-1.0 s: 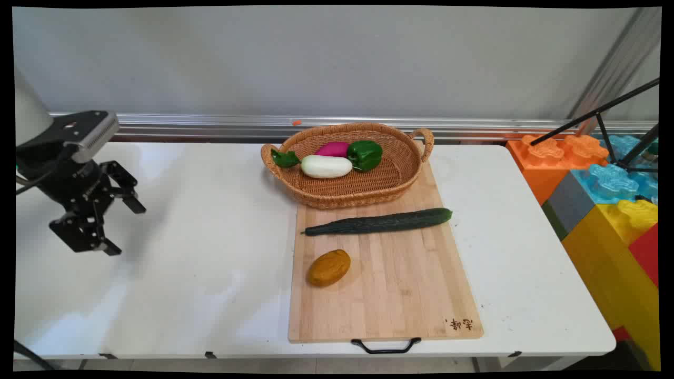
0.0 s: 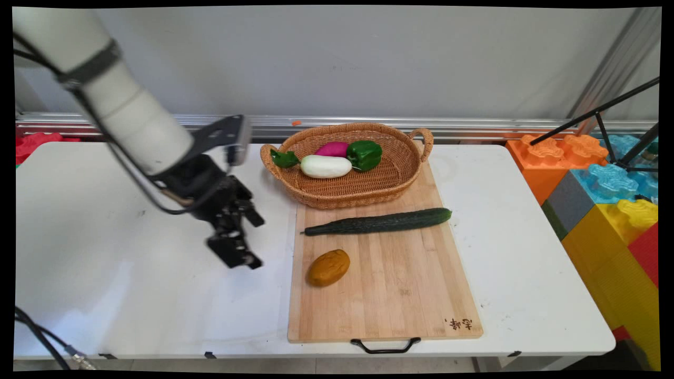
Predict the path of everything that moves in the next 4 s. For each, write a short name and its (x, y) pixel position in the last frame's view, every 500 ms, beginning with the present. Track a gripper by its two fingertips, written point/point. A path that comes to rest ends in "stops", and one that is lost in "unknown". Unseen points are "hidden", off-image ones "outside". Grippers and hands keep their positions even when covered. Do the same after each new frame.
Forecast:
yellow-brown potato: (329, 267) (329, 267) (329, 267) (331, 267) (351, 245) (383, 194) (392, 158) (388, 158) (385, 164)
robot gripper: (260, 264)/(263, 223) (290, 276)/(286, 238) (320, 287)/(309, 254) (334, 283)/(321, 256) (356, 258)/(343, 236) (389, 205)/(377, 185) (398, 168)/(386, 150) stops

